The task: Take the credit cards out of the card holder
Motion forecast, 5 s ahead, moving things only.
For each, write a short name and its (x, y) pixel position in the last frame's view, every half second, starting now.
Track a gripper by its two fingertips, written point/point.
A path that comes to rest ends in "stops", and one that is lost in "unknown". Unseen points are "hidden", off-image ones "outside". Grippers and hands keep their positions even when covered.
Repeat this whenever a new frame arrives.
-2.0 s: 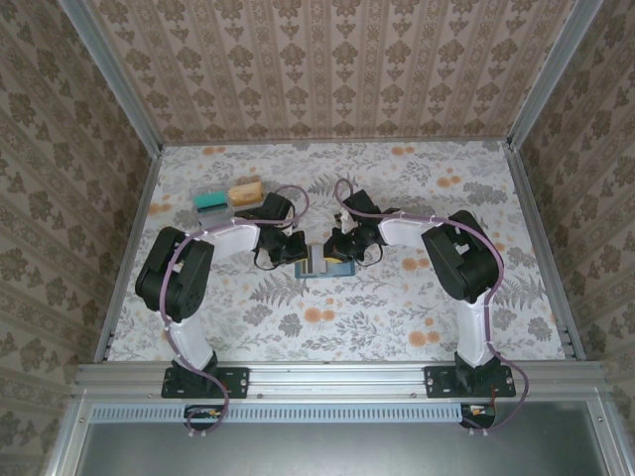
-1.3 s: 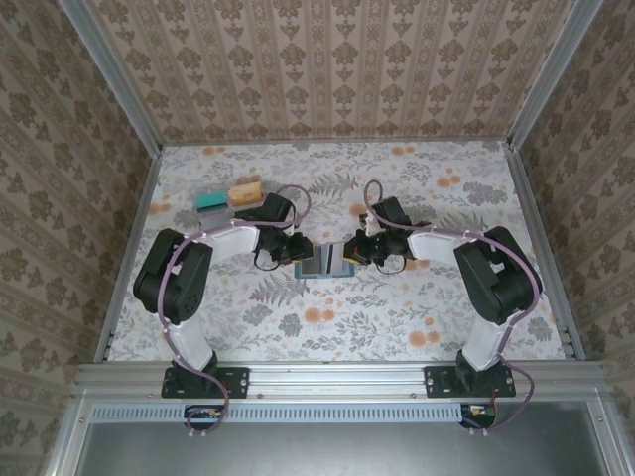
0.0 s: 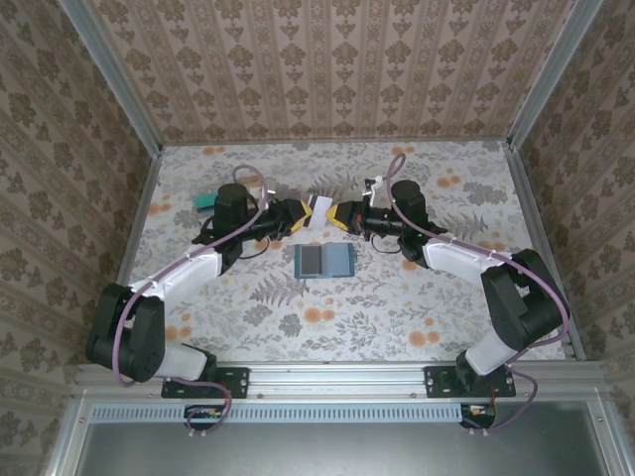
white card with magnetic stripe: (319, 211) (301, 212) (262, 216) (225, 219) (218, 215) (216, 213) (223, 216) (228, 221) stops
robot's left gripper: (308, 215)/(311, 211) (305, 217)/(305, 217) (256, 213)/(256, 213) (212, 223)/(213, 223) (210, 210)/(210, 210) (212, 221)/(212, 221) (220, 218)/(220, 219) (231, 220)/(232, 220) (229, 216)/(229, 217) (228, 215)/(229, 218) (225, 206)/(228, 212)
robot's right gripper: (328, 214)/(328, 215) (326, 215)/(333, 225) (338, 220)/(360, 232) (342, 220)/(366, 231) (342, 223)/(365, 234) stops

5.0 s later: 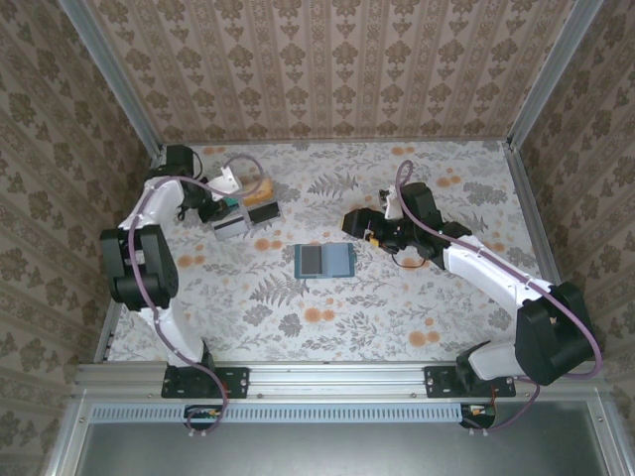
black card: (312, 260) (312, 260) (312, 260) (313, 260) (314, 260) (315, 260) (315, 260) (315, 260) (314, 262) (320, 262) (325, 262)
robot's left gripper: (225, 205)/(228, 212) (206, 175)/(222, 184) (204, 216)/(224, 213) (228, 244)/(249, 236) (278, 266)/(289, 260) (303, 266)/(308, 263) (301, 269)/(307, 265) (305, 269)/(309, 266) (304, 269)/(304, 269) (310, 264)/(319, 260) (321, 261)/(338, 253)
robot's right gripper: (342, 226)/(365, 238) (320, 250)/(349, 251) (308, 256)/(332, 251) (318, 263)/(337, 257) (323, 262)/(337, 258) (323, 261)/(337, 258) (323, 261)/(336, 258) (323, 261)/(336, 258) (321, 257)/(337, 257) (324, 238)/(339, 241) (342, 228)/(357, 232)

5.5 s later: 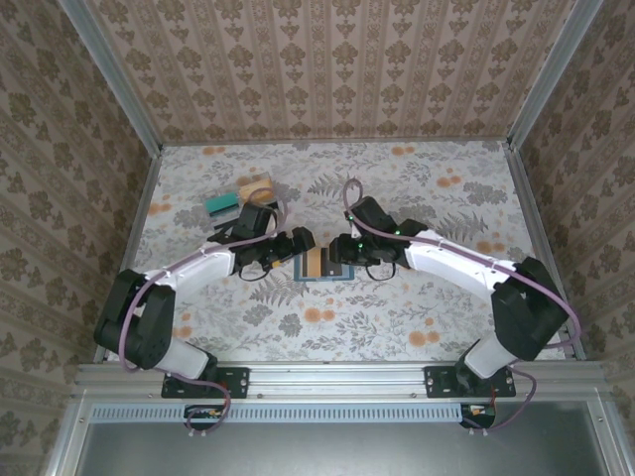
black card: (331, 262) (331, 262) (331, 262) (331, 262) (331, 262) (332, 260) (326, 258) (303, 248) (308, 228) (322, 216) (324, 211)
robot's left gripper: (285, 258)/(311, 245) (290, 262)/(311, 252) (315, 265)/(327, 258) (317, 269)/(325, 265) (321, 268)/(330, 263) (325, 264)/(329, 262) (323, 263)/(323, 263) (294, 254)/(295, 254) (295, 232)/(295, 232) (314, 222)/(315, 222) (311, 220)/(312, 219)
robot's right gripper: (333, 254)/(346, 255) (334, 258)/(342, 259) (340, 262)/(347, 263) (342, 264)/(348, 265) (343, 265)/(348, 265) (342, 265)/(348, 265) (342, 265)/(348, 266) (334, 264)/(346, 265) (330, 232)/(346, 239) (322, 211)/(329, 219) (327, 208)/(327, 208)

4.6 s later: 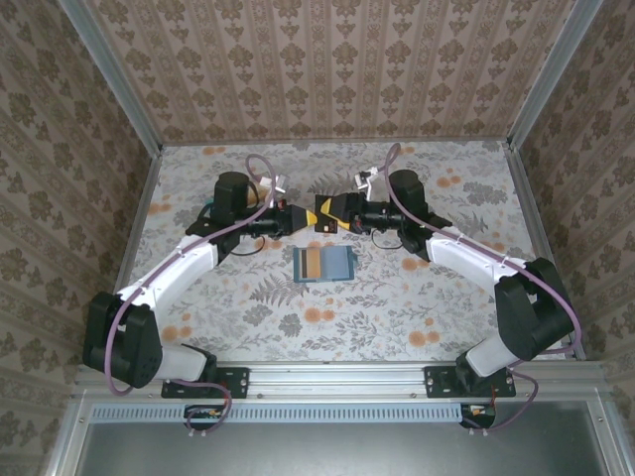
black card: (325, 214) (323, 210) (321, 205) (299, 211) (269, 213) (258, 210) stops
robot's left gripper: (315, 220)/(315, 220) (310, 219)/(313, 215) (317, 207)/(319, 205) (305, 210)/(305, 210) (258, 219)/(258, 219) (256, 206)/(256, 206) (262, 205)/(262, 205) (264, 208)/(264, 208) stops
robot's right gripper: (323, 209)/(328, 215) (326, 206)/(327, 206) (326, 202)/(326, 203) (327, 207)/(336, 220) (346, 218)/(368, 235) (358, 221)/(381, 237) (360, 226)/(383, 242) stops

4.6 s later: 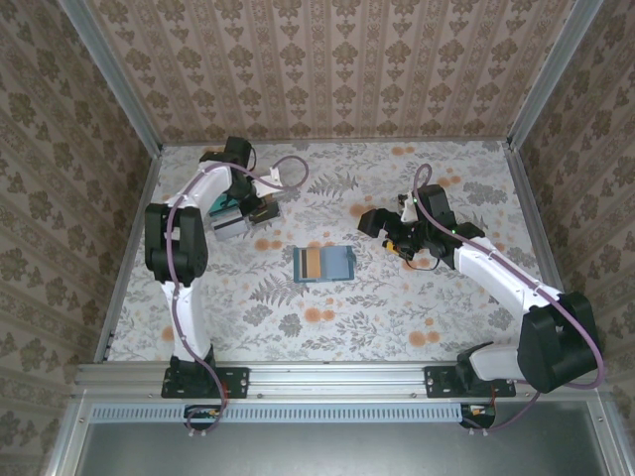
robot's left gripper: (263, 210)/(263, 210) (263, 205)/(265, 211) (251, 175)/(260, 185) (202, 183)/(233, 189) (181, 207)/(219, 198) (214, 243)/(243, 228) (270, 258)/(293, 249) (300, 263)/(306, 261) (304, 267)/(306, 266) stops
robot's right gripper: (359, 227)/(383, 244) (359, 227)/(382, 244) (350, 237)/(375, 249) (323, 260)/(346, 262) (302, 264)/(323, 265) (311, 269)/(326, 270) (314, 268)/(329, 270) (319, 261)/(329, 263) (321, 261)/(328, 262) (323, 264)/(328, 265) (325, 265)/(329, 266)

